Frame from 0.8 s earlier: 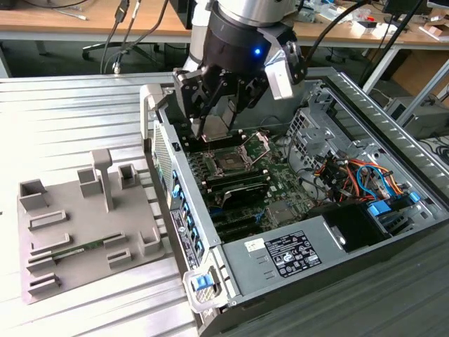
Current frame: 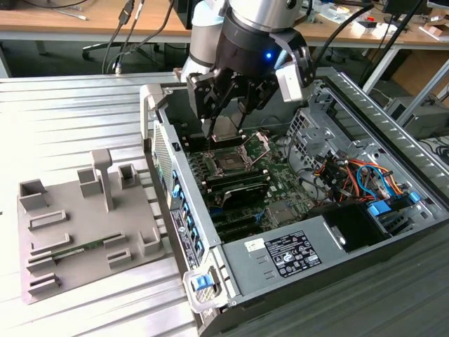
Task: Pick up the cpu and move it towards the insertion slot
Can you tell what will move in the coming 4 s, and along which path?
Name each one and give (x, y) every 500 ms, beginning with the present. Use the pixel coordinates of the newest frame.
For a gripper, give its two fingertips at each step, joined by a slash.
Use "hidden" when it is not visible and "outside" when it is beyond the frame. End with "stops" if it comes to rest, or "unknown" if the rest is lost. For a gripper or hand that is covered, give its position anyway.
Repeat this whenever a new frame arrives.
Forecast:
square silver CPU: (224, 128) (234, 128) (244, 127) (255, 127) (265, 127) (268, 126) (273, 124) stops
gripper: (235, 129)/(211, 134) (244, 128)/(220, 133) (253, 127)/(230, 131) (262, 126)/(240, 131) (268, 127)/(248, 131) (274, 126)/(255, 129) (279, 124)/(261, 127) (280, 120)/(263, 124) (280, 120)/(262, 123)

